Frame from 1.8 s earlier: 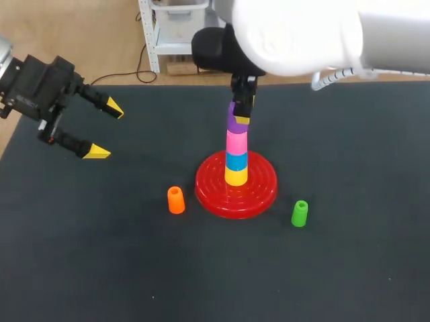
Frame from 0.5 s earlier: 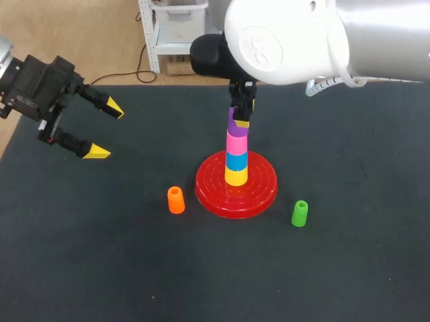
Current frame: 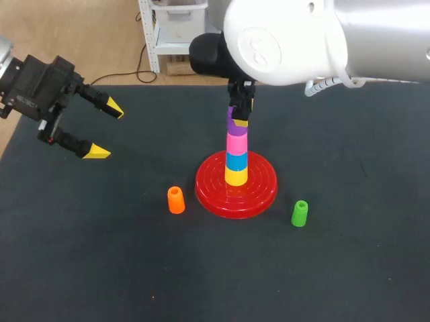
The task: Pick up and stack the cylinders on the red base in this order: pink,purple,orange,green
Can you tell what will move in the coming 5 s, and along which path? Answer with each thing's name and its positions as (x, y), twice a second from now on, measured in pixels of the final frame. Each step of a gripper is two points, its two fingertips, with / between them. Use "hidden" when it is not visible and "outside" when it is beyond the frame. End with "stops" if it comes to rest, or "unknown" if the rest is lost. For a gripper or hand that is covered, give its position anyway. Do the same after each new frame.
robot's right gripper: (243, 123)/(247, 111) (244, 124)/(248, 112) (242, 121)/(245, 109) (244, 125)/(248, 113) (244, 126)/(248, 114) (243, 125)/(247, 113) (243, 127)/(246, 115) (244, 126)/(247, 114) (244, 126)/(248, 114) (242, 129)/(248, 111) (240, 138)/(251, 104)

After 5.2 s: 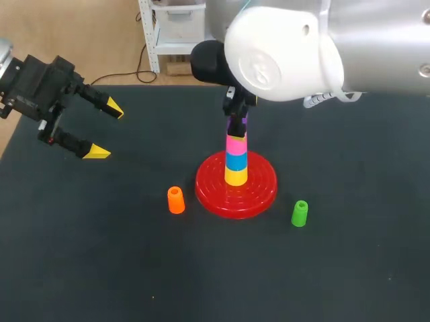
robot's right gripper: (240, 138)/(251, 104) (239, 121)/(252, 84) (234, 126)/(242, 83) (211, 156)/(215, 108) (187, 168)/(190, 122) (181, 167)/(193, 128) (179, 179)/(192, 141) (172, 195)/(185, 158) (172, 200)/(185, 163) (172, 208)/(185, 172) (172, 207)/(185, 173)

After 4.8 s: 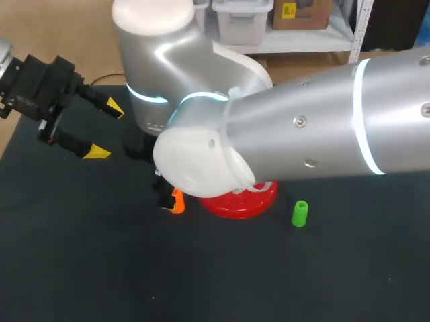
orange cylinder: (176, 200) (176, 200) (176, 200) (176, 200) (176, 200) (176, 200) (176, 200) (177, 201) (178, 200) (177, 183) (187, 147)
robot's right gripper: (172, 207)/(185, 172) (171, 207)/(185, 174) (174, 211)/(188, 177) (175, 213)/(189, 179) (175, 216)/(188, 182) (173, 216)/(186, 182) (173, 213)/(184, 186) (178, 204)/(183, 193) (180, 204)/(185, 193) (178, 190)/(183, 178) (189, 153)/(194, 140)

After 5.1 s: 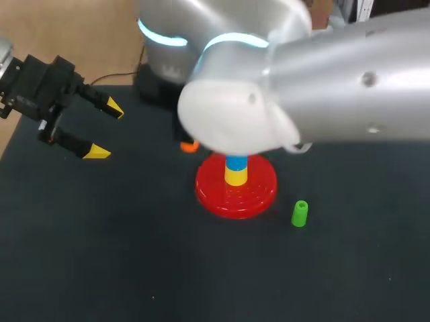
orange cylinder: (189, 138) (203, 92) (222, 71) (237, 77) (241, 89) (241, 94) stops
robot's right gripper: (191, 141)/(196, 128) (203, 91)/(208, 77) (230, 75)/(235, 61) (241, 83)/(246, 71) (244, 92)/(249, 80) (244, 98)/(249, 86) (241, 101)/(245, 89) stops

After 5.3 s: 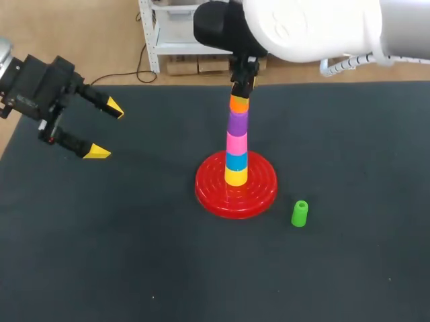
robot's right gripper: (243, 101)/(247, 89) (240, 100)/(244, 88) (241, 101)/(245, 89) (241, 102)/(245, 91) (241, 99)/(246, 87) (243, 102)/(247, 90) (242, 102)/(247, 90) (242, 106)/(247, 94) stops

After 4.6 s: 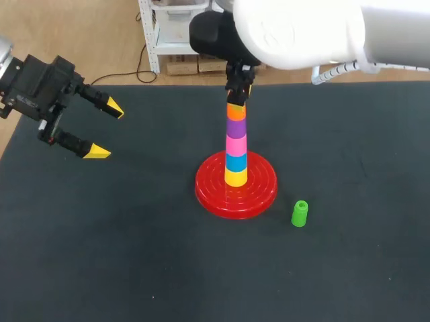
robot's right gripper: (239, 108)/(243, 97) (238, 110)/(244, 96) (233, 121)/(247, 87) (237, 101)/(254, 66) (267, 99)/(286, 61) (296, 140)/(317, 104) (298, 193)/(320, 158) (297, 212)/(319, 178) (294, 220)/(315, 188) (296, 223)/(318, 192) (295, 226)/(316, 196)

